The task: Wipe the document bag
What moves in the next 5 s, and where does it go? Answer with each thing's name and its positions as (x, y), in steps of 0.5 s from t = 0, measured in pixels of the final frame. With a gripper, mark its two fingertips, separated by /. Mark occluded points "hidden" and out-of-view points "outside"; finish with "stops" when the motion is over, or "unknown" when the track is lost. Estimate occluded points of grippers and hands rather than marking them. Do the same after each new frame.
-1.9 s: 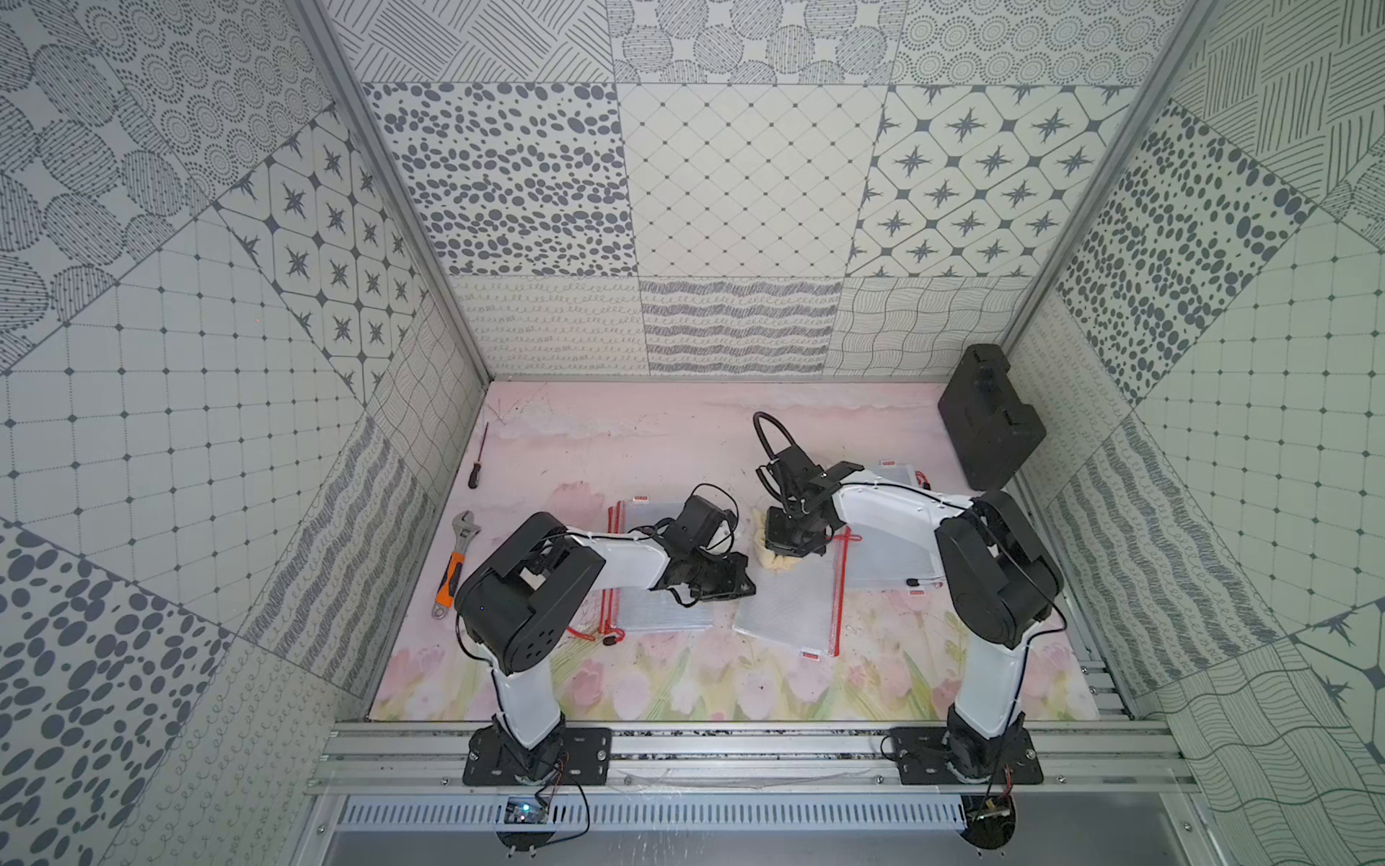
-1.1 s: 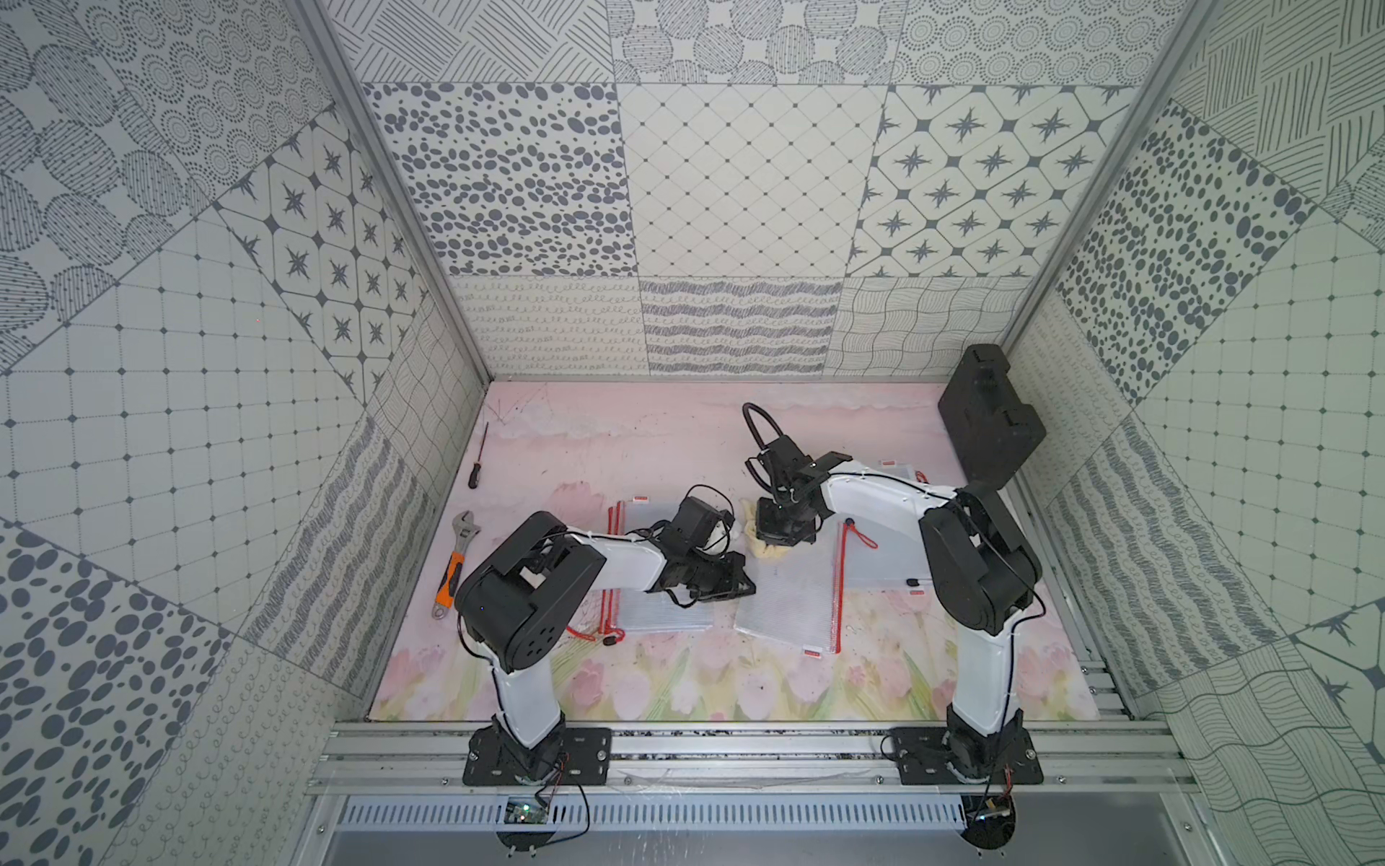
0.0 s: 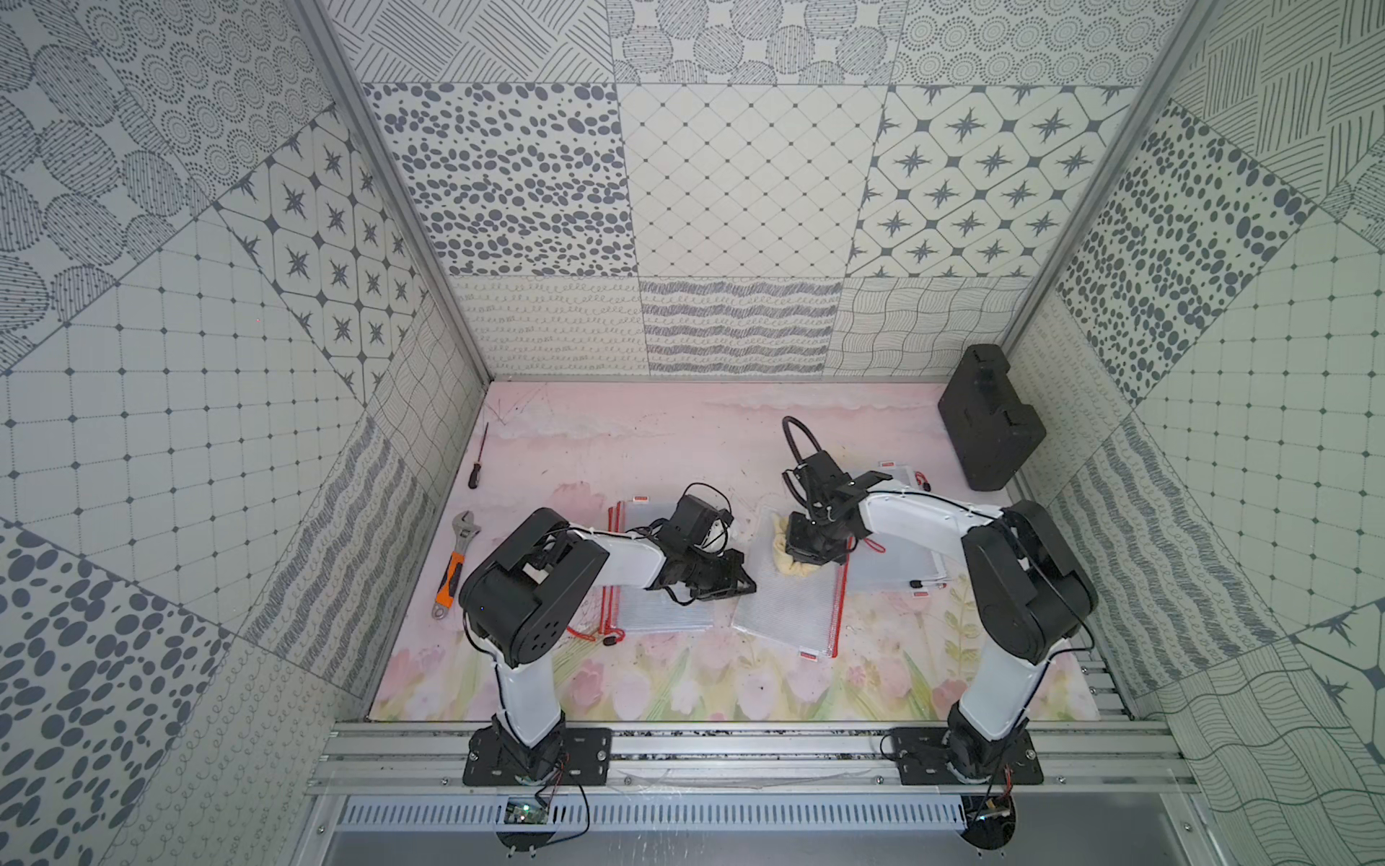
yellow cloth: (794, 552) (816, 553) (786, 556) (771, 561) (767, 566) (802, 572) (789, 576) (758, 578) (765, 582) (812, 588) (764, 578)
clear document bag with red zipper: (792, 582) (792, 582) (792, 578) (791, 575) (789, 574) (788, 574) (778, 563) (768, 553) (761, 545) (759, 535) (756, 533)
robot's left gripper: (752, 592)/(752, 592) (753, 590)/(753, 590) (755, 589)/(755, 589) (755, 588)/(755, 588) (757, 585)/(757, 585) (750, 583)/(750, 583) (738, 577)/(738, 577) (732, 572)/(732, 572) (726, 562)/(726, 562) stops
robot's right gripper: (794, 558)/(797, 559) (774, 562)/(777, 563) (835, 569)/(837, 570) (770, 567)/(773, 568) (807, 584)/(809, 584) (797, 580)/(799, 581) (750, 585)/(753, 585) (809, 586)/(811, 587) (721, 594)/(723, 595) (825, 599)/(827, 600) (742, 582)/(744, 583)

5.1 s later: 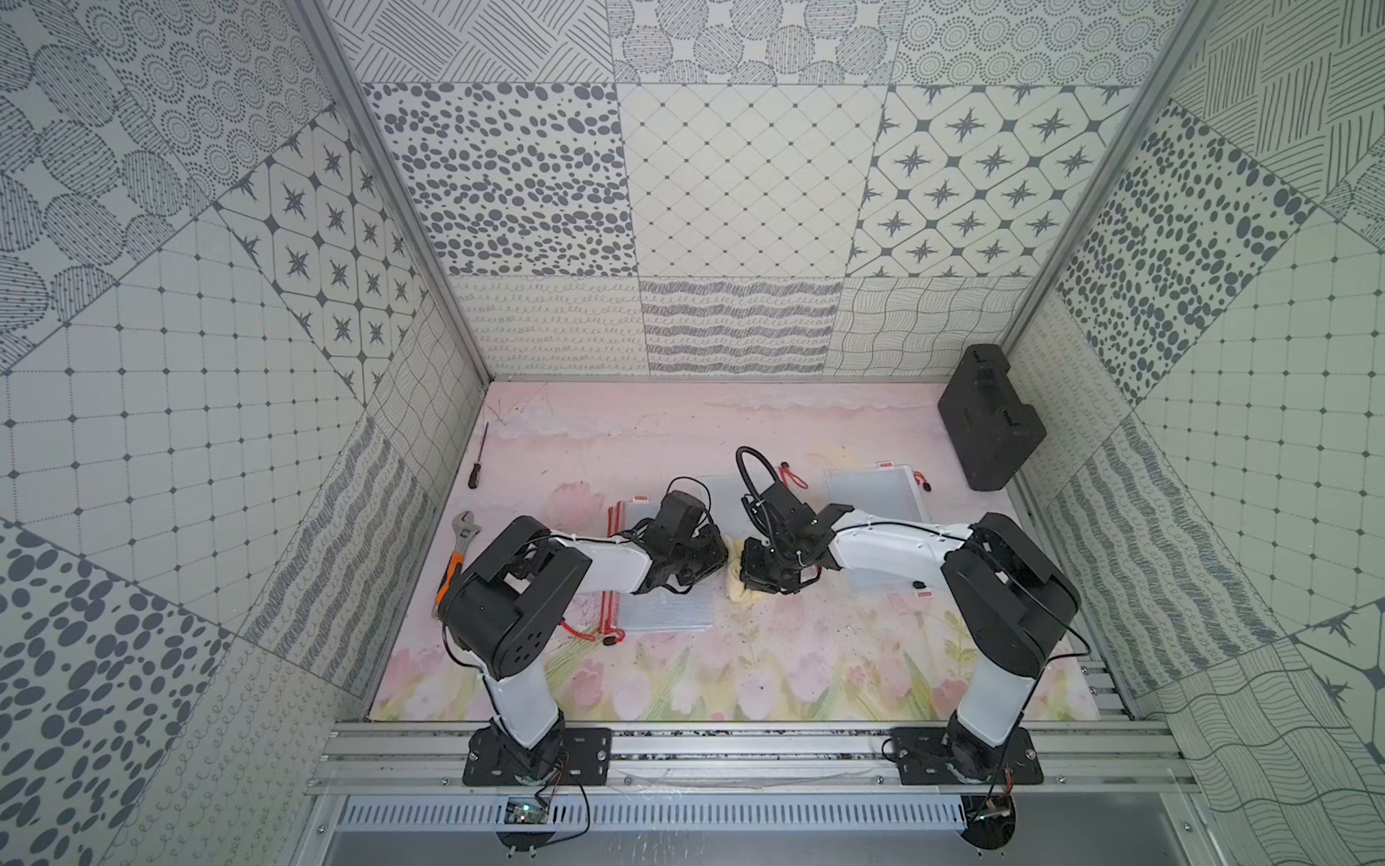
yellow cloth: (749, 576) (777, 561) (805, 547) (873, 504) (956, 461) (989, 484) (975, 500) (921, 509) (872, 509) (860, 509) (856, 509)
clear document bag with red zipper: (755, 533) (755, 530) (755, 527) (769, 517) (811, 483) (885, 486) (886, 530) (881, 541) stops
robot's left gripper: (726, 557)/(726, 557) (727, 555)/(727, 555) (727, 555)/(727, 555) (730, 547)/(730, 547) (806, 471)/(806, 471) (891, 469)/(891, 469) (852, 535)/(855, 536) (738, 486)/(777, 486) (599, 537)/(629, 527) (609, 558)/(629, 551) (612, 571)/(628, 566)
robot's right gripper: (743, 583)/(745, 584) (798, 580)/(800, 581) (771, 559)/(773, 560) (821, 503)/(823, 504) (941, 483)/(943, 484) (979, 509)/(982, 511) (967, 523)/(970, 525) (911, 529)/(913, 530) (861, 526)/(863, 527) (852, 527)/(855, 528) (846, 529)/(849, 530)

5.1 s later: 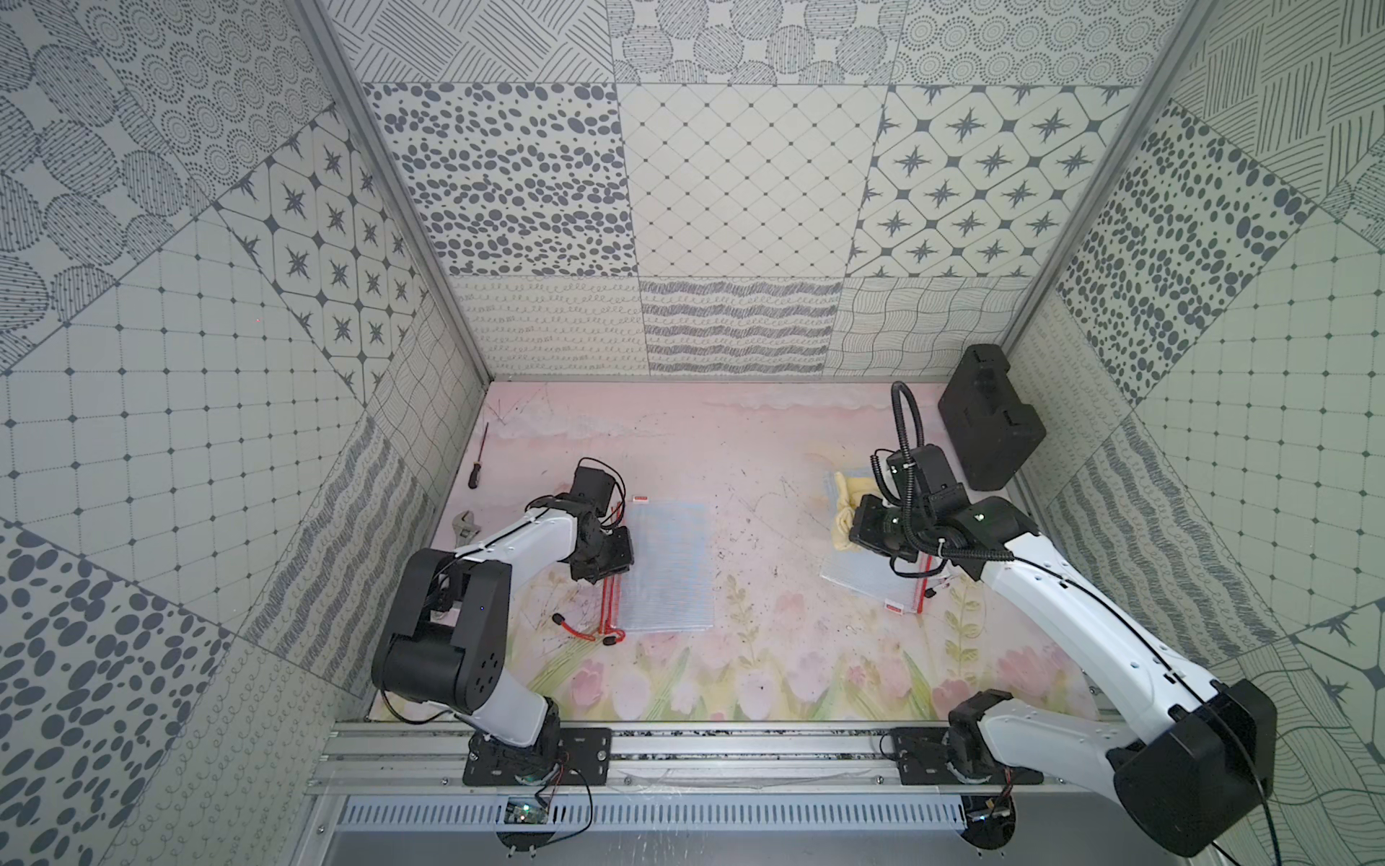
yellow cloth: (855, 509) (851, 507) (851, 504) (803, 549) (769, 562) (772, 501) (769, 494) (769, 502) (751, 537) (735, 536) (803, 519)
clear document bag with red zipper: (662, 565) (666, 552) (747, 535) (780, 559) (805, 573) (805, 563) (802, 566) (782, 578) (761, 577) stops
robot's left gripper: (614, 570)/(627, 566) (620, 557)/(620, 557) (711, 529)/(711, 529) (747, 571)/(747, 571) (757, 569)/(757, 569) (757, 569)/(757, 569) (754, 571)/(754, 571) (731, 572)/(731, 572) (711, 569)/(711, 569) stops
robot's right gripper: (846, 529)/(848, 530) (841, 529)/(844, 530) (840, 525)/(843, 526) (775, 578)/(778, 579) (769, 567)/(772, 568) (761, 525)/(763, 525) (761, 531)/(764, 532) (762, 519)/(764, 520) (775, 534)/(777, 535) (729, 546)/(731, 546) (803, 530)/(805, 531)

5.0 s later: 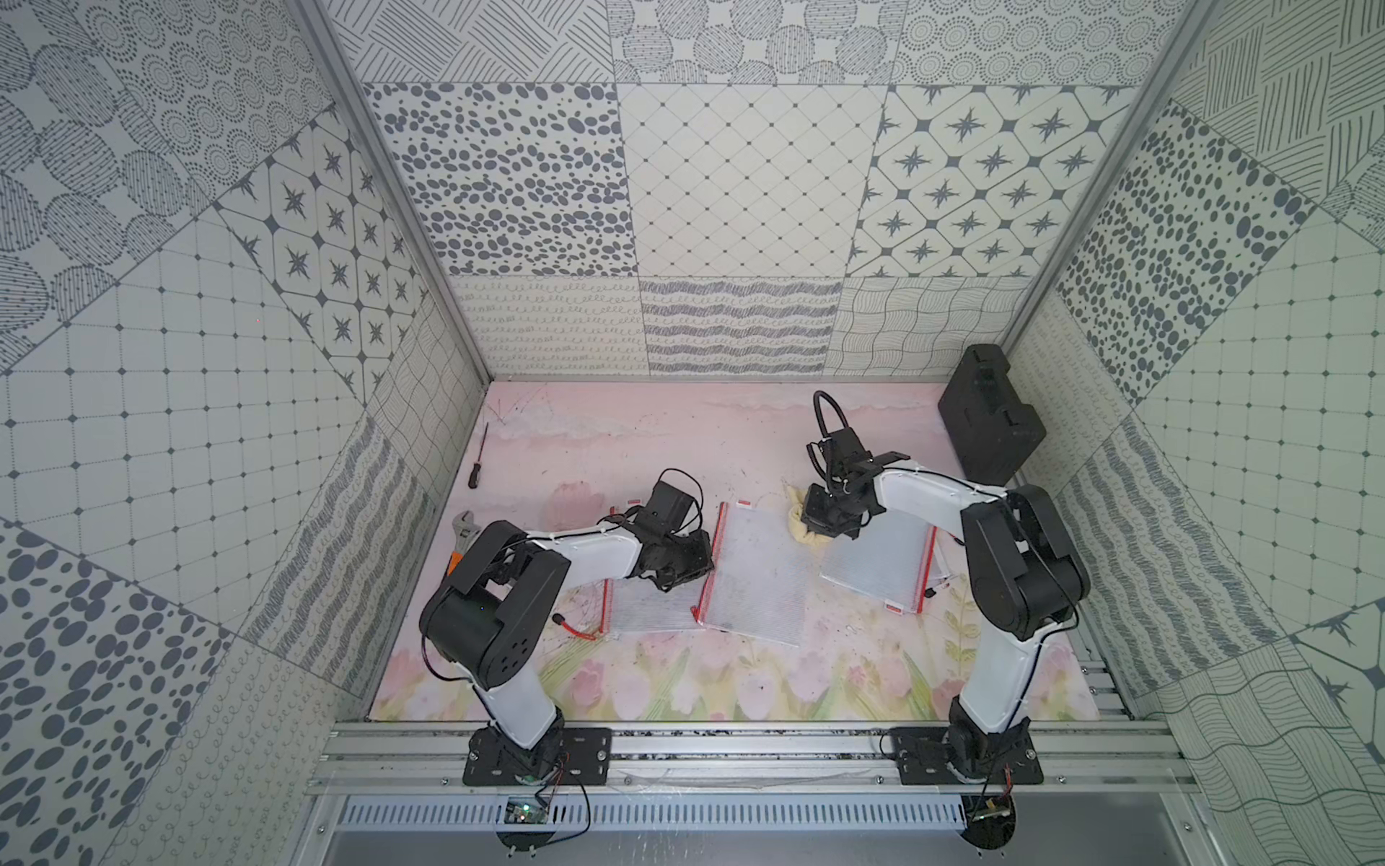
yellow cloth: (807, 517) (742, 539) (733, 554) (795, 546) (810, 553) (763, 571) (796, 574) (770, 586) (775, 592) (749, 587) (787, 573)
clear document bag with red zipper: (760, 572) (760, 572) (760, 572) (764, 570) (767, 565) (768, 563) (770, 557) (771, 556) (772, 556) (747, 549) (688, 524)
robot's right gripper: (806, 529)/(808, 530) (742, 551)/(744, 551) (742, 557)/(744, 557) (797, 556)/(799, 557) (754, 571)/(756, 572) (756, 578)/(758, 579) (796, 585)/(798, 585) (729, 606)/(732, 607) (809, 604)/(812, 605) (749, 600)/(751, 601) (829, 601)/(831, 602)

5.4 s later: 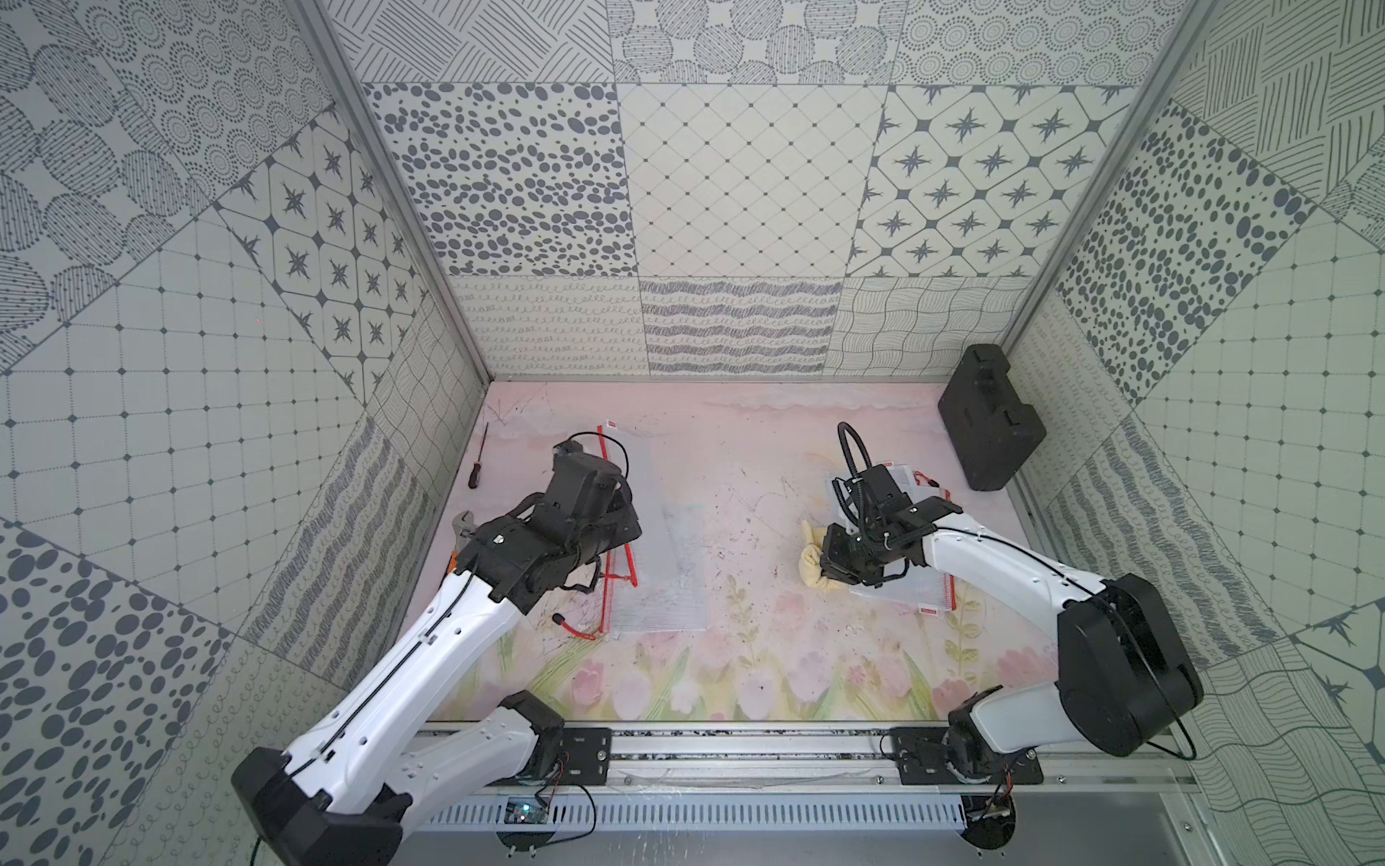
yellow cloth: (820, 561) (826, 570) (842, 577) (825, 572) (772, 559) (751, 561) (751, 561) (756, 560) (795, 522) (778, 530) (767, 516)
clear document bag with red zipper: (636, 502) (657, 508) (703, 541) (710, 555) (710, 556) (710, 556) (710, 556) (716, 558) (771, 584) (782, 583) (788, 581)
robot's left gripper: (623, 511)/(623, 511) (608, 498)/(608, 498) (741, 539)/(742, 540) (741, 525)/(780, 526) (646, 545)/(677, 536) (665, 541)/(689, 535) (682, 540)/(693, 538) (683, 537)/(683, 537) (738, 561)/(738, 561) (748, 573)/(748, 573) (750, 572)/(750, 572)
robot's right gripper: (816, 572)/(818, 573) (821, 586)/(823, 587) (840, 591)/(842, 592) (832, 590)/(835, 591) (749, 562)/(752, 563) (747, 572)/(749, 573) (748, 573)/(750, 574) (754, 575)/(756, 575) (790, 542)/(792, 542) (759, 577)/(761, 577) (765, 521)/(767, 521)

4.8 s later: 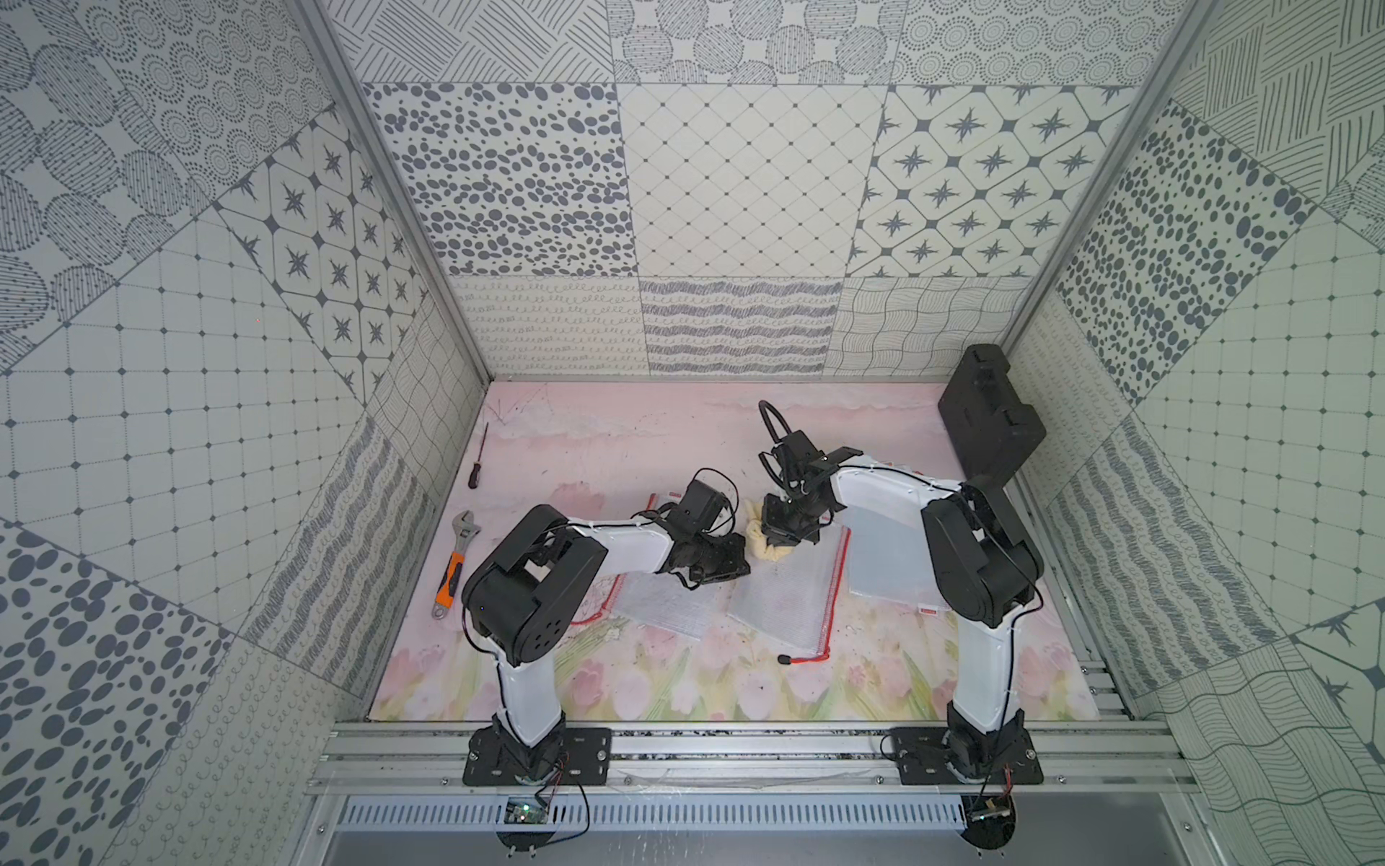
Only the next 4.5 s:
yellow cloth: (768, 535) (765, 517) (767, 519) (777, 525) (780, 550) (768, 554) (785, 565) (803, 568) (795, 570) (763, 577)
robot's right gripper: (766, 543)/(768, 543) (754, 545)/(756, 545) (759, 512)/(761, 512) (770, 554)/(772, 555) (828, 527)/(830, 528) (771, 563)/(774, 564) (807, 565)/(809, 566) (827, 570)/(829, 571) (753, 590)/(756, 590) (810, 582)/(812, 583)

